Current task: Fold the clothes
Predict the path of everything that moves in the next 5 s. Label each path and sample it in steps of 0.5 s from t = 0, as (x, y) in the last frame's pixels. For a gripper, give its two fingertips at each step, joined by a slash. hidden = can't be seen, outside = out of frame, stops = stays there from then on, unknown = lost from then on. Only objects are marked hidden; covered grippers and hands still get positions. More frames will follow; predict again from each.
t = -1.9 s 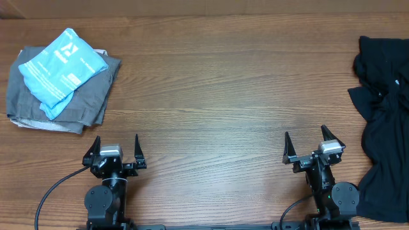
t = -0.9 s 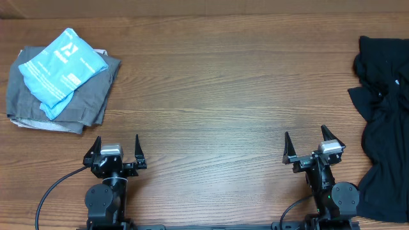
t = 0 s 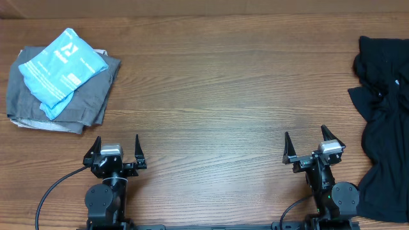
robot's right gripper: (285, 134)/(320, 127) (285, 134)/(320, 127) (285, 134)/(320, 127) (285, 134)/(320, 127) (285, 134)/(320, 127) (285, 134)/(320, 127) (287, 132)/(322, 125) (347, 110)/(400, 111) (374, 68)/outside (398, 74)/outside (378, 75)/(395, 81)

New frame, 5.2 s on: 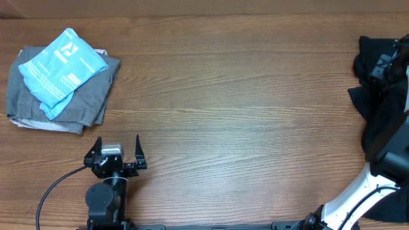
black shirt with white logo: (387, 118) (387, 118) (387, 118) (387, 118) (387, 118) (387, 117) (386, 114) (385, 112) (364, 100) (328, 99) (316, 90)
plain black T-shirt: (392, 135) (392, 135) (392, 135) (392, 135) (392, 135) (392, 135) (392, 135) (392, 135) (382, 129) (355, 121) (353, 120)
robot's right gripper: (372, 78)/(388, 84) (368, 86)/(379, 91) (369, 82)/(382, 87) (367, 84)/(379, 89) (370, 85)/(376, 87) (374, 86)/(374, 86) (404, 64)/(404, 64) (394, 53)/(394, 53) (316, 49)/(316, 49) (283, 47)/(283, 47) outside

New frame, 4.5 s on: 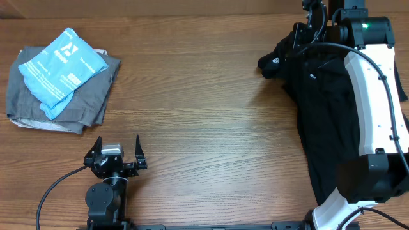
black shirt with white logo: (328, 99) (316, 90) (298, 88) (274, 95) (249, 102) (225, 118) stops
plain black T-shirt: (355, 121) (353, 120) (351, 118) (350, 117) stops
robot's right gripper: (283, 47)/(283, 47) outside (240, 41)/(240, 41) (202, 64)/(202, 64) (173, 74)/(173, 74) (149, 96)/(154, 94) (204, 72)/(225, 70) (306, 78)/(306, 78) (275, 111)/(275, 111) (241, 118)/(242, 118) (216, 125)/(216, 125)

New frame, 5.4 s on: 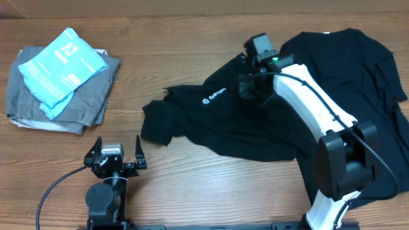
black shirt with white logo: (226, 116) (220, 117) (215, 119) stops
plain black T-shirt: (349, 115) (349, 115) (349, 115) (349, 115) (348, 115) (347, 115) (359, 114) (361, 114) stops
robot's right gripper: (249, 97)/(250, 97) (260, 109)/(262, 110) (227, 116)/(229, 116) (229, 96)/(234, 94) (291, 101)/(295, 103) (293, 119)/(298, 121) (341, 116)/(347, 121) (360, 85)/(371, 95) (320, 86)/(325, 89) (314, 87)/(319, 89) (318, 63)/(333, 70)

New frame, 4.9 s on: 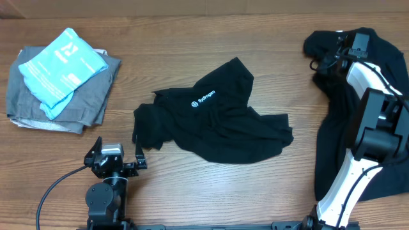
black shirt with white logo: (213, 120) (213, 120) (213, 120) (213, 120) (213, 120) (213, 119) (213, 118) (213, 118) (209, 125) (202, 137) (197, 145)
robot's left gripper: (101, 138)/(136, 136) (101, 138)/(136, 136) (101, 138)/(136, 136) (101, 138)/(136, 136) (101, 138)/(136, 136) (101, 138)/(136, 136) (101, 138)/(136, 136) (101, 138)/(136, 136) (101, 138)/(136, 136) (101, 138)/(136, 136) (110, 129)/(146, 134)
robot's right gripper: (320, 65)/(330, 70) (323, 32)/(349, 45) (314, 58)/(320, 61) (251, 84)/(252, 84) (243, 98)/(243, 98) (237, 78)/(237, 78) (234, 68)/(235, 68) (234, 43)/(246, 45) (220, 69)/(230, 71) (192, 113)/(205, 115) (181, 122)/(198, 123)

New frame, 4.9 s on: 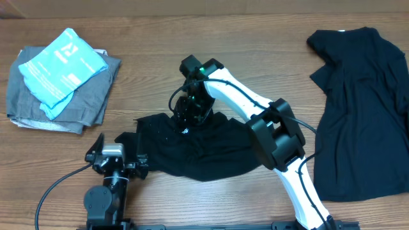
black shirt with white logo: (197, 145) (197, 145) (197, 145) (197, 145) (197, 145) (197, 144) (196, 141) (196, 138) (197, 135) (208, 127) (212, 125)
robot's left gripper: (103, 134)/(139, 134) (105, 112)/(145, 121) (143, 79)/(155, 79) (175, 101)/(187, 103) (169, 101)/(184, 103) (179, 106)/(180, 106) (179, 88)/(179, 88) (176, 68)/(176, 68) (174, 72)/(174, 72) (169, 77)/(169, 77) (168, 78)/(168, 78)
robot's right gripper: (179, 125)/(194, 126) (214, 101)/(234, 103) (262, 100)/(281, 105) (266, 100)/(285, 105) (266, 99)/(285, 104) (266, 99)/(285, 103) (266, 101)/(285, 105) (265, 112)/(281, 115) (271, 124)/(271, 124) (303, 104)/(305, 105) (300, 110)/(313, 117)

